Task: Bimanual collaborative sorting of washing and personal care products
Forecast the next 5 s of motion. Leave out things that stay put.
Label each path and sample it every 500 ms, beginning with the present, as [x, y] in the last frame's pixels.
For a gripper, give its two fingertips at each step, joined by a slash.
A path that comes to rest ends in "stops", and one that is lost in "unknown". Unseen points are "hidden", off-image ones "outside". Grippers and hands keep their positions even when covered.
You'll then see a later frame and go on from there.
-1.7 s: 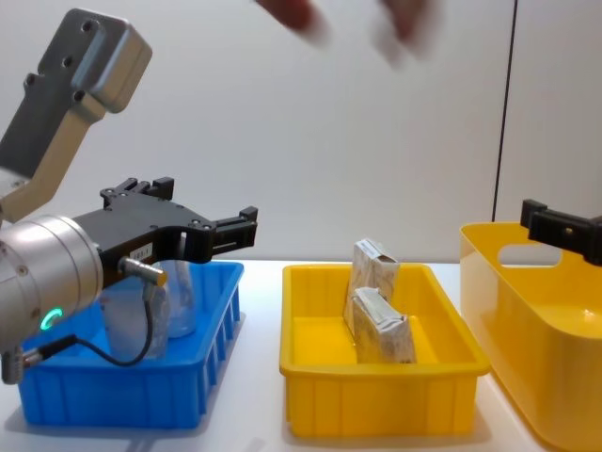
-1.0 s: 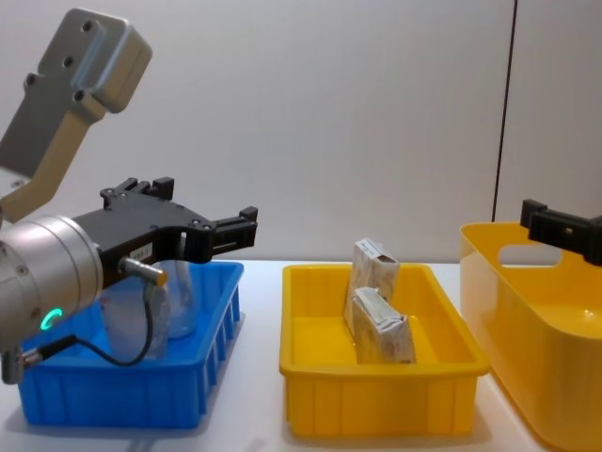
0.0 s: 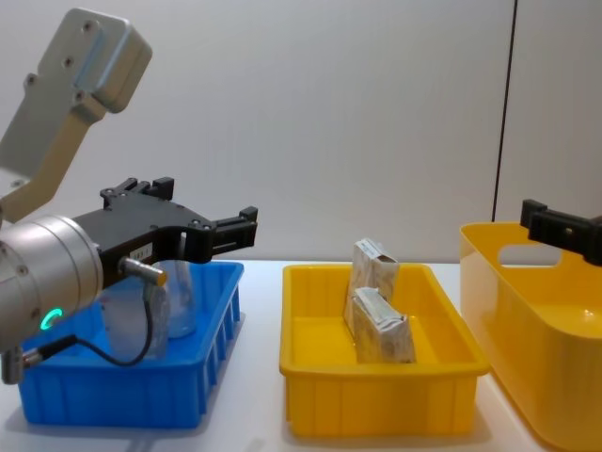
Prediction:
beige patterned soap box: [383, 340] [383, 340] [383, 340] [383, 340] [383, 340] [383, 340] [382, 340] [378, 340] [388, 338] [405, 290] [429, 219]
right gripper: [526, 214]/[600, 206] [510, 215]/[593, 206] [467, 222]/[549, 212] [408, 232]/[485, 224] [370, 250]/[443, 244] [347, 279]/[418, 270] [329, 309]/[400, 294] [326, 324]/[391, 306] [359, 321]/[387, 308] [382, 265]/[402, 254] [407, 191]/[426, 182]

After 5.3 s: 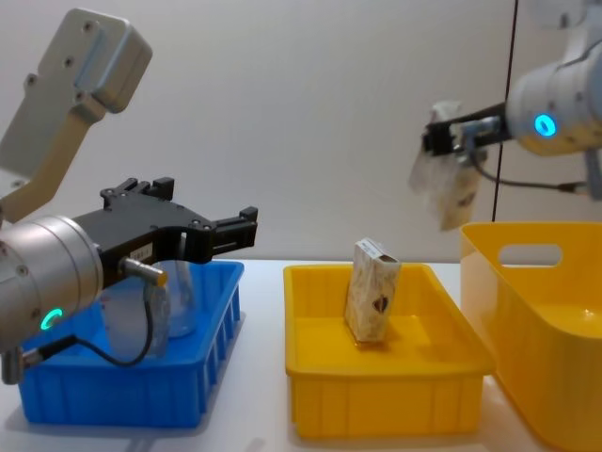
beige patterned soap box: [448, 167] [545, 139] hidden [600, 331] stops
blue and white cleanser tube: [135, 303] [135, 303] [135, 303] [135, 303] [135, 303] [135, 303] [139, 303] [149, 304] [152, 304] [150, 303] [137, 302]
left gripper: [166, 190]/[250, 226] [166, 190]/[250, 226] [164, 190]/[249, 226] [145, 191]/[231, 221] [121, 201]/[208, 222] [103, 228]/[192, 241] [102, 258]/[188, 267] [117, 269]/[192, 276] [130, 273]/[188, 279] [142, 273]/[180, 280] [136, 266]/[161, 269]
right gripper: [426, 142]/[445, 135] [522, 114]/[541, 108] outside outside outside outside outside outside outside outside outside

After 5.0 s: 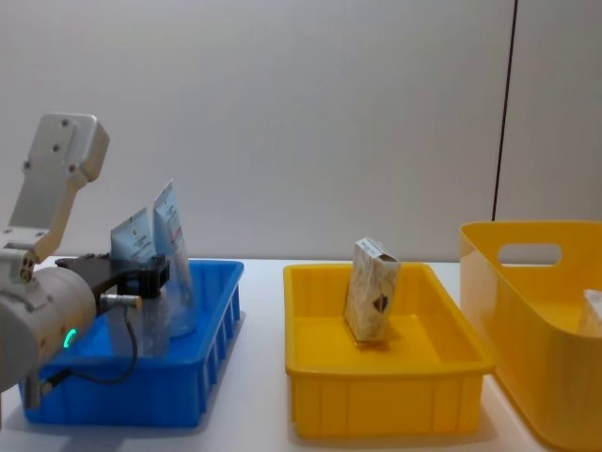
blue and white cleanser tube: [137, 302] [133, 302] [139, 298] [149, 296] [168, 263] [189, 223] [210, 182] [263, 145] [318, 114] [341, 100] [328, 92]
left gripper: [136, 266]/[161, 269] [134, 262]/[151, 264] [139, 225]/[152, 227] [147, 218]/[158, 219] [162, 181]/[174, 183] [180, 135]/[191, 137] [197, 89]/[209, 91] [250, 46]/[262, 48] [305, 9]/[317, 11] [329, 0]/[342, 0] [342, 0]/[356, 0]
right gripper: outside outside outside outside outside outside [593, 202]/[600, 196] [532, 195]/[579, 189] [455, 185]/[538, 177] [369, 162]/[444, 150] [292, 127]/[359, 110]

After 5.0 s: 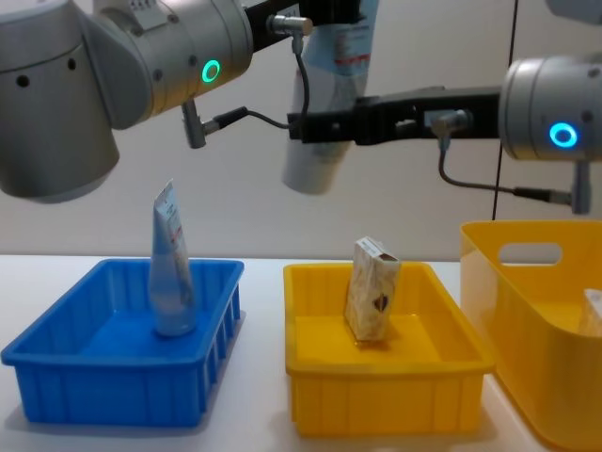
blue and white cleanser tube: [328, 92] [313, 83] [333, 96] [345, 103] [359, 113] [371, 117] [389, 120] [458, 131] [526, 141] [567, 148] hidden
left gripper: [342, 0]/[356, 0] [347, 0]/[360, 0] [349, 0]/[362, 0] [350, 0]/[363, 0] [347, 0]/[368, 0] [331, 0]/[391, 0] [315, 0]/[413, 0] [313, 0]/[415, 0] stops
right gripper: [292, 127]/[359, 110] [280, 109]/[346, 91] [304, 132]/[370, 115] [311, 118]/[369, 104] [322, 110]/[364, 100] [341, 111]/[372, 103] [364, 112]/[390, 105] [433, 119]/[460, 112] [501, 126]/[530, 120] [542, 134]/[576, 128] [542, 143]/[587, 138]

